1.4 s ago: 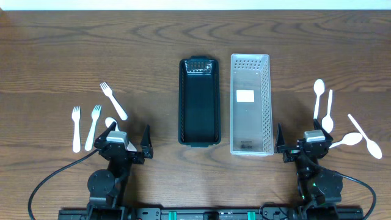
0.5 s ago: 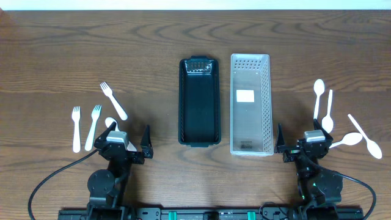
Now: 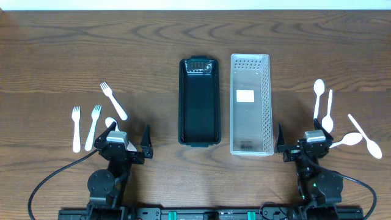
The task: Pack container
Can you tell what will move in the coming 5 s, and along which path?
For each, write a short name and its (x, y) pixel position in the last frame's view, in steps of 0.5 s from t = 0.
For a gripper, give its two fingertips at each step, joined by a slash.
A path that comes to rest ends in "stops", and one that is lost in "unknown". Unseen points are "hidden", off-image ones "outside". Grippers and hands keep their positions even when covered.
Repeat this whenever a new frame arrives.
clear perforated basket: (251, 105) (251, 105) (251, 105) (251, 105) (251, 105) (246, 105) (241, 105) stops
robot's left gripper: (116, 124)/(148, 129) (113, 123)/(144, 125) (105, 79)/(138, 73) (116, 81)/(146, 74) (129, 92)/(140, 89) (132, 93)/(137, 92) (123, 91)/(139, 88) (73, 85)/(100, 70) (90, 96)/(113, 82) (98, 102)/(121, 91) (105, 97)/(125, 89)
robot's right gripper: (280, 124)/(313, 120) (285, 120)/(319, 118) (303, 74)/(339, 78) (285, 71)/(301, 72) (282, 87)/(284, 87) (259, 93)/(260, 93) (268, 84)/(294, 87) (292, 67)/(321, 73) (291, 70)/(321, 77) stops

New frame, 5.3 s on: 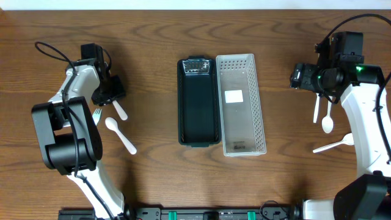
white plastic fork: (114, 101) (112, 102) (121, 87) (167, 81) (195, 90) (197, 101) stops
robot's left gripper: (110, 97)/(121, 93) (109, 101)/(115, 99) (113, 97)/(115, 96) (176, 68)/(179, 68) (202, 95)/(204, 96) (185, 79)/(206, 84) (96, 97)/(123, 82) (97, 126)/(117, 107) (103, 129)/(123, 111) (106, 127)/(121, 113) (107, 127)/(118, 117)

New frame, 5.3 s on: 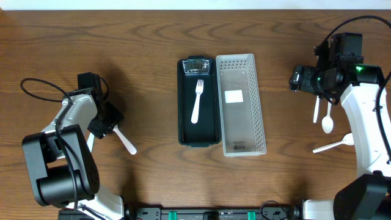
white plastic spoon: (121, 135) (120, 135) (143, 104) (187, 104) (191, 114) stops
robot's left gripper: (105, 129)/(116, 119) (107, 125)/(113, 120) (127, 89)/(134, 85) (193, 82)/(202, 82) (192, 98)/(207, 99) (147, 61)/(180, 66) (40, 87)/(74, 75) (43, 112)/(72, 101) (59, 116)/(86, 109) (68, 115)/(82, 111) (72, 114)/(78, 112)

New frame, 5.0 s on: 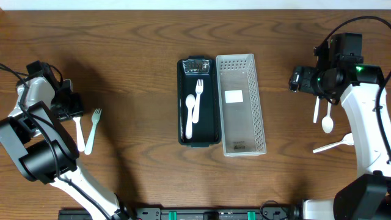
white plastic fork: (79, 128) (83, 117) (161, 86) (192, 99) (192, 106) stops
robot's left gripper: (72, 114)/(78, 112) (79, 102)/(85, 100) (166, 67)/(172, 69) (198, 83)/(204, 84) (193, 90)/(208, 92) (152, 70)/(178, 76) (62, 98)/(93, 89) (66, 115)/(96, 108) (78, 121)/(105, 117) (83, 116)/(101, 115) (89, 117)/(95, 116)

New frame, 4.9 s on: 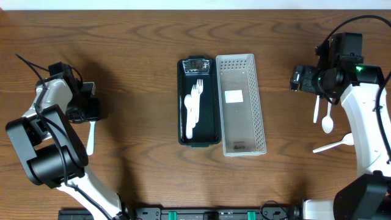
mint green plastic fork: (92, 131) (101, 116) (163, 89) (191, 93) (190, 101) (190, 105) stops
robot's left gripper: (88, 117)/(96, 116) (99, 102)/(106, 102) (165, 72)/(172, 73) (194, 76)/(200, 77) (190, 84)/(207, 86) (174, 62)/(203, 70) (87, 47)/(121, 43) (79, 59)/(112, 53) stops
robot's right gripper: (292, 79)/(321, 86) (292, 79)/(321, 86) (292, 79)/(321, 86) (292, 80)/(321, 87) (292, 80)/(322, 87) (300, 70)/(333, 77) (306, 63)/(338, 71) (305, 79)/(333, 87) (305, 85)/(331, 93) (299, 92)/(325, 99) (305, 94)/(318, 97)

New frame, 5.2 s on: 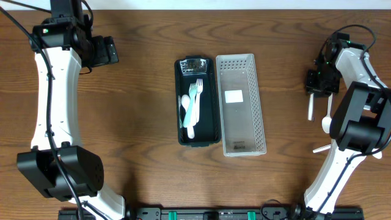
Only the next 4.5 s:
thin white plastic spoon: (312, 97) (302, 92) (273, 85) (238, 89) (233, 94) stops
robot's right gripper: (308, 95)/(315, 96) (302, 90)/(302, 90) (267, 51)/(267, 51) (236, 85)/(239, 85) (264, 57)/(280, 59) (363, 82)/(382, 94) (333, 110)/(354, 123) (325, 106)/(346, 117) (322, 107)/(343, 119) (320, 111)/(340, 121)

